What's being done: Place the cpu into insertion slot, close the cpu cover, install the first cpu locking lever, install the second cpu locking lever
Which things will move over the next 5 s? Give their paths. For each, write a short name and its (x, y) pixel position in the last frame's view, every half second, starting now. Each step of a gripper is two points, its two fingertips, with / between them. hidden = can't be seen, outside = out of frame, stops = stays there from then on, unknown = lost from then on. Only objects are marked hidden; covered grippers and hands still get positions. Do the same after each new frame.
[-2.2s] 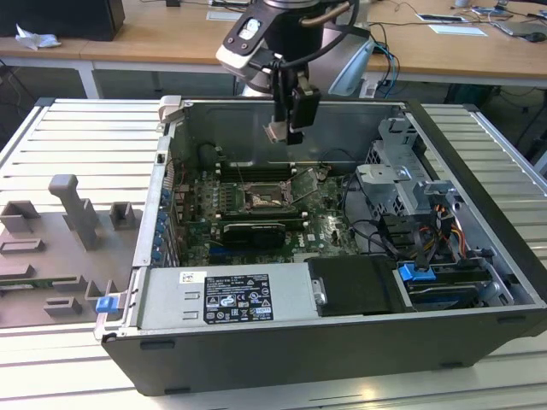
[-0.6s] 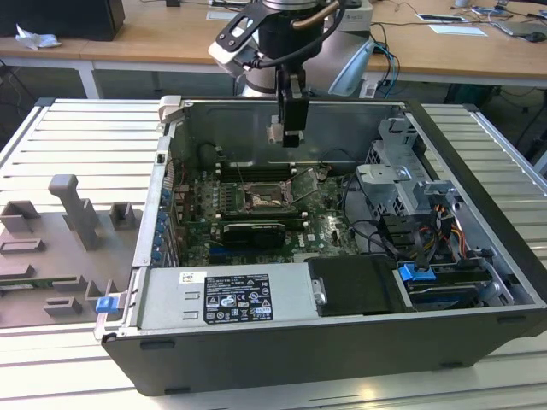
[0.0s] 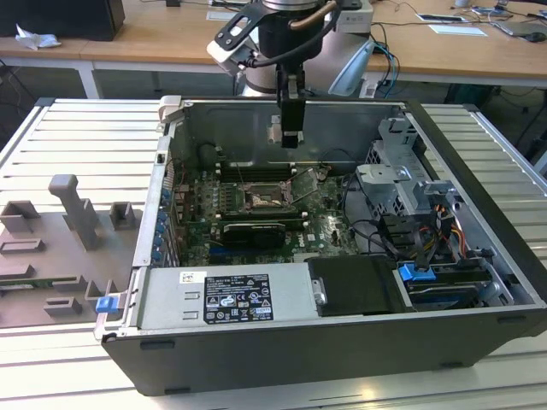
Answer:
silver CPU chip: (285, 134) (285, 134) (285, 134) (285, 135) (285, 136) (285, 137) (285, 137) (285, 138) (284, 140) (284, 143) (283, 145)
gripper: (289, 149)/(288, 130) (289, 149)/(288, 130) (288, 150)/(289, 131) (288, 150)/(290, 131) (287, 150)/(290, 132) (286, 151)/(291, 133) (285, 151)/(292, 133) (285, 152)/(293, 134) (284, 152)/(293, 135) (281, 155)/(293, 138) (282, 157)/(291, 140)

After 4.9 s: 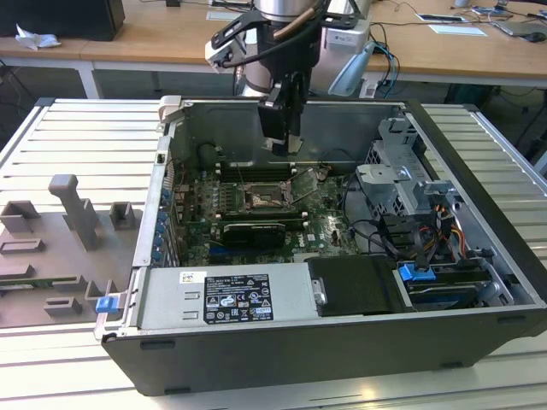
silver CPU chip: (283, 144) (283, 146) (282, 148) (282, 151) (281, 154) (281, 157) (280, 160) (276, 166) (274, 171) (273, 175) (273, 179)
gripper: (282, 157)/(292, 140) (283, 160)/(290, 142) (284, 161)/(289, 143) (284, 164)/(287, 145) (285, 165)/(286, 147) (286, 169)/(283, 150) (284, 173)/(280, 155) (279, 179)/(276, 161) (278, 184)/(274, 165) (277, 189)/(274, 170) (276, 193)/(273, 175)

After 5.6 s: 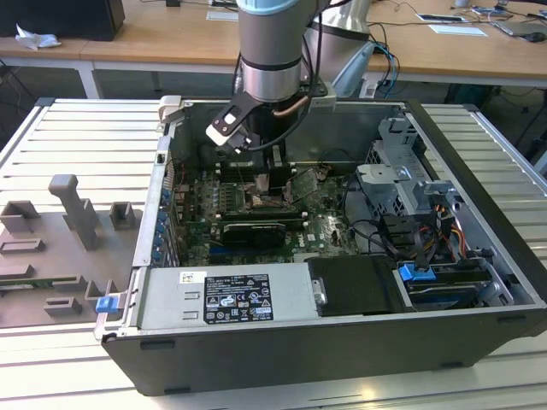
silver CPU chip: (272, 184) (271, 187) (270, 190) (269, 192) stops
gripper: (275, 195)/(272, 177) (273, 198)/(270, 180) (272, 201)/(269, 184) (272, 203)/(269, 185) (271, 203)/(268, 186) stops

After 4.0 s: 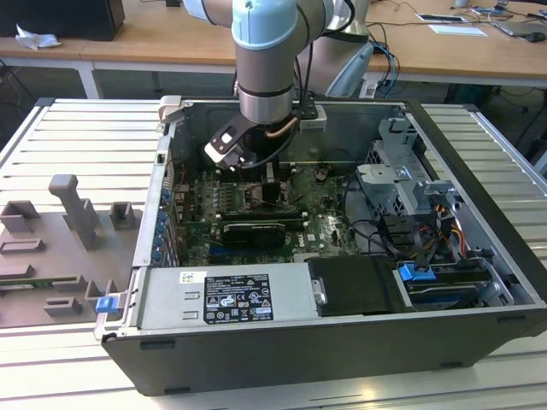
gripper: (270, 207)/(268, 190) (270, 207)/(268, 190) (270, 208)/(268, 190) (270, 208)/(268, 188) (270, 206)/(268, 186) (270, 200)/(269, 191) (269, 194)/(269, 194) stops

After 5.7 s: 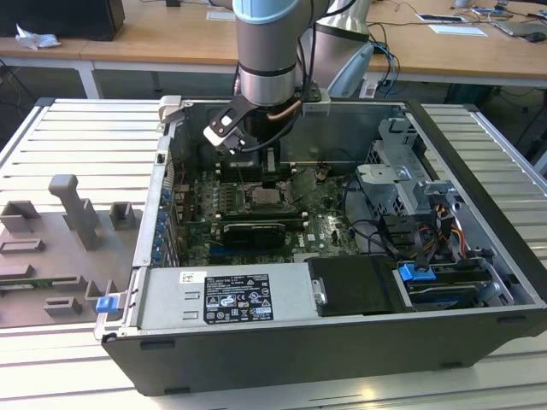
gripper: (270, 188)/(270, 188) (270, 188)/(270, 187) (270, 187)/(270, 187) (270, 187)/(270, 187) (270, 186)/(270, 186) (270, 186)/(270, 186) (270, 185)/(270, 185) (270, 181)/(270, 181) (271, 175)/(271, 175) (274, 173)/(274, 173) (284, 173)/(284, 172)

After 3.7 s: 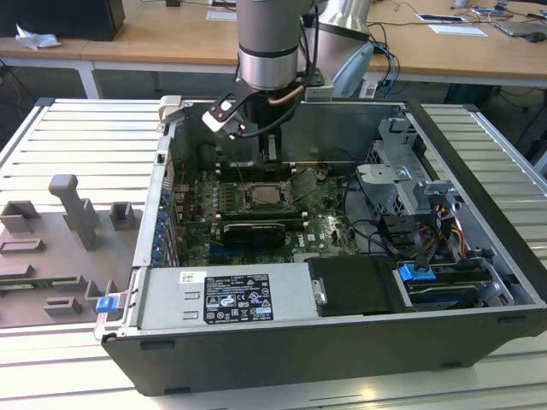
gripper: (270, 179)/(270, 178) (271, 174)/(271, 174) (279, 173)/(279, 172) (288, 173)/(288, 172) (297, 173)/(297, 172) (305, 173)/(305, 173) (311, 173)/(311, 173) (316, 174)/(316, 174) (319, 175)/(319, 174) (323, 175)/(323, 175) (326, 176)/(326, 176)

